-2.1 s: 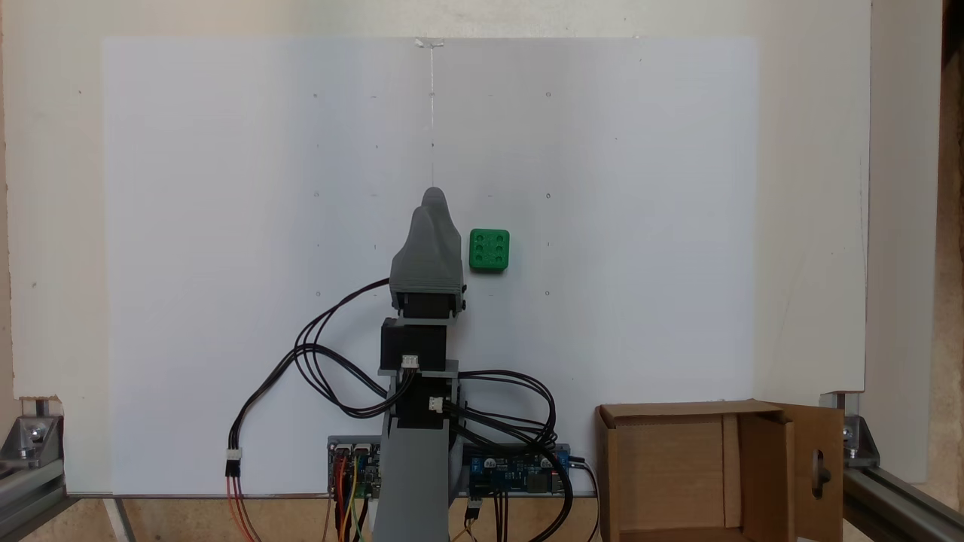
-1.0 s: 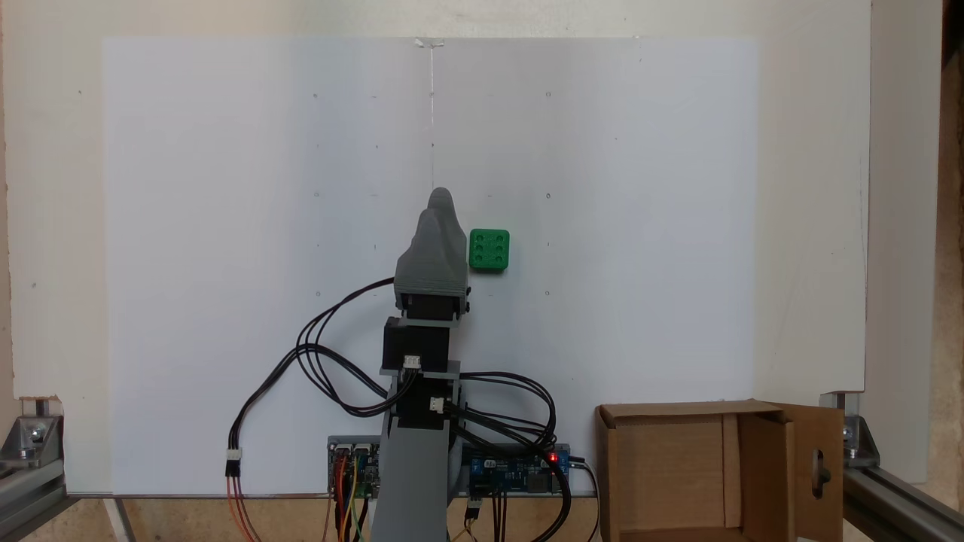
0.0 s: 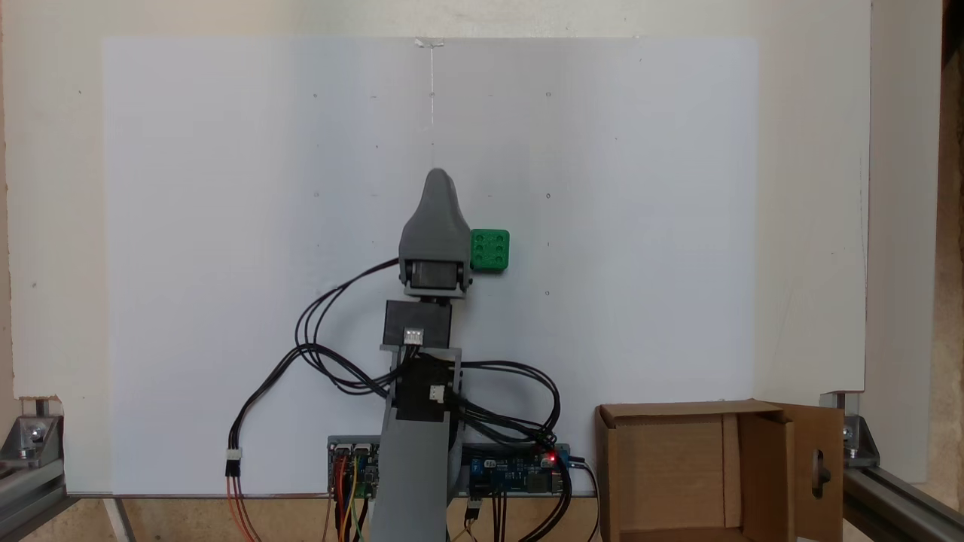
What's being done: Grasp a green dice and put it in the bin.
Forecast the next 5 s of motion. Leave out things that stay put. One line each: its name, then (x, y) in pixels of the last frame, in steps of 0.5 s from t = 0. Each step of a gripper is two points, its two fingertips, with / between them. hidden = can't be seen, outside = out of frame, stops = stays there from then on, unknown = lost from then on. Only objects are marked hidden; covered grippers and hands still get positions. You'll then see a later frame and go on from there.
grey robot gripper: (437, 172)/(440, 179) (459, 158)/(455, 209) (486, 225)/(476, 292) (491, 249)/(484, 315) (496, 229)/(491, 296) (494, 216)/(491, 280) (491, 216)/(488, 278) (487, 217)/(484, 277) (488, 214)/(485, 274) stops

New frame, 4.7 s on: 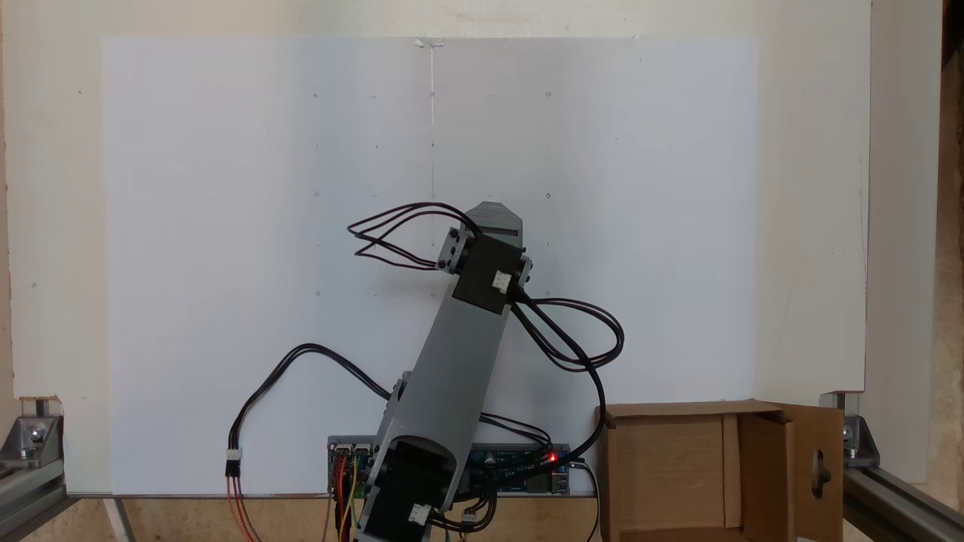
green dice: hidden hidden hidden hidden hidden hidden hidden (688, 388) (686, 453) hidden (697, 480)
grey robot gripper: (490, 208)/(487, 268) (492, 213)/(488, 268) (494, 218)/(490, 268) (496, 223)/(491, 268) (510, 224)/(504, 268) (525, 225)/(517, 268) (565, 251)/(552, 291) (708, 375)/(675, 408) (712, 447)/(665, 468) (776, 460)/(707, 481) (736, 254)/(679, 300)

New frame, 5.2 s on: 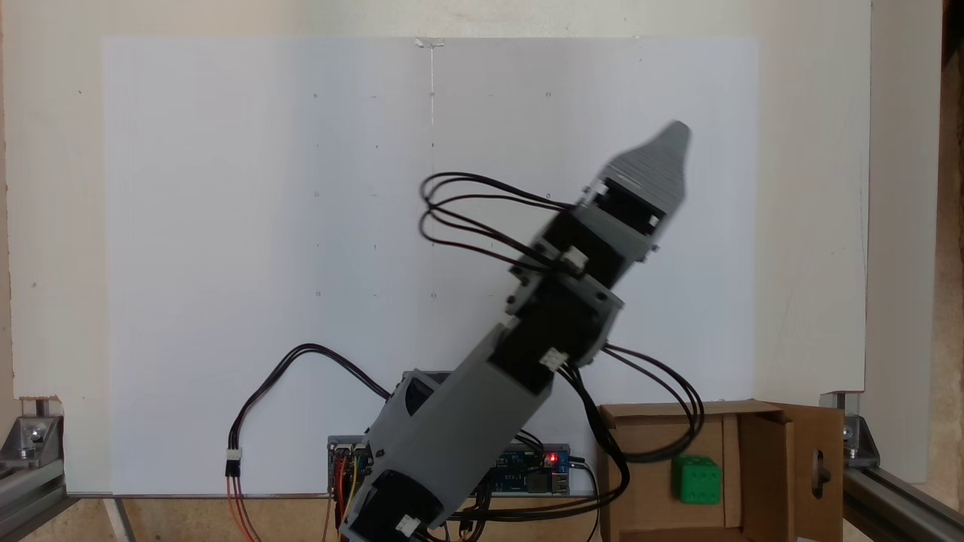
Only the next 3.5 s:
grey robot gripper: (681, 125)/(640, 185) (510, 131)/(503, 186) (405, 127)/(419, 166) (407, 146)/(427, 156) (412, 187)/(430, 179) (420, 201)/(439, 192) (412, 212)/(433, 190) (404, 212)/(425, 190)

